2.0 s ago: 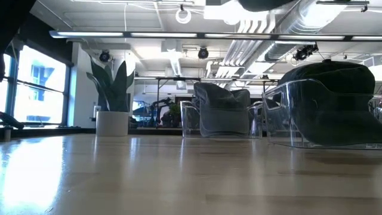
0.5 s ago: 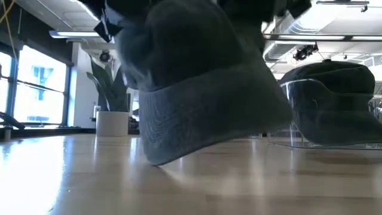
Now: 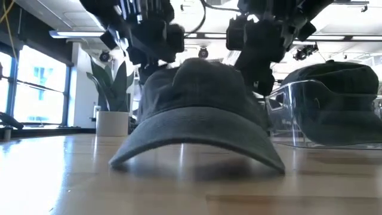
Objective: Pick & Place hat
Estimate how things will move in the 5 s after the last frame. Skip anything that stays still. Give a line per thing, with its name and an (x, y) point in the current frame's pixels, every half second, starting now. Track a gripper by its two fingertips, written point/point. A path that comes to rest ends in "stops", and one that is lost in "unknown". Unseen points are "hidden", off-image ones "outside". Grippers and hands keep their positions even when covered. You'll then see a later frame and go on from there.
dark green baseball cap: (197, 111) (196, 118) (205, 101) (211, 91) (219, 65) (230, 37) (251, 9) (251, 9) (239, 13) (256, 10) (294, 4)
robot's left gripper: (170, 80)/(169, 60) (154, 105)/(151, 82) (164, 57)/(161, 47) (161, 31)/(161, 30) (181, 3)/outside outside outside outside outside outside outside
robot's right gripper: (238, 68)/(237, 80) (220, 55)/(216, 79) (206, 61)/(197, 89) outside/(213, 23) outside outside outside outside outside outside outside

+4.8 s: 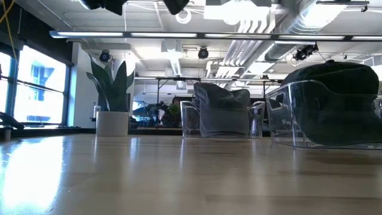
dark green baseball cap: (284, 4) (310, 4) (326, 39) (337, 68) (338, 82) (337, 89) (336, 90) (335, 92) (333, 97) stops
robot's right gripper: outside outside outside (351, 6)/(350, 7) (354, 56)/(352, 57) (345, 48)/(337, 57) (327, 51)/(330, 57) (329, 36)/(322, 48) (306, 69)/(307, 71) (374, 34)/(370, 41) (334, 59)/(334, 60)

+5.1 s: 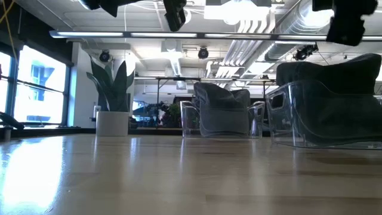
robot's left gripper: outside outside outside (196, 13)/(200, 1) (193, 24)/(198, 15) (194, 22)/(199, 13) (191, 24)/(196, 15) (192, 18)/(196, 7) (179, 11)/(182, 2) (173, 18)/(177, 10) (173, 12)/(177, 2)
robot's right gripper: (330, 44)/(329, 45) (332, 74)/(331, 74) (289, 31)/(289, 32) (242, 41)/(243, 42) (224, 84)/(225, 84) (232, 97)/(232, 97) (233, 88)/(233, 88) (213, 86)/(213, 86) (236, 29)/(236, 29) outside (310, 12)/(310, 12)

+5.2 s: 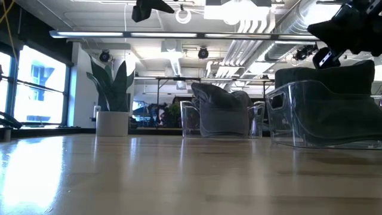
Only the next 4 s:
robot's left gripper: (173, 12)/(177, 2) (161, 12)/(164, 2) (129, 29)/(131, 22) (117, 60)/(119, 55) (112, 52)/(112, 52) (103, 58)/(103, 58) (104, 58)/(104, 58) (98, 54)/(98, 54) (97, 54)/(97, 54)
robot's right gripper: (308, 30)/(308, 30) (302, 51)/(302, 51) stops

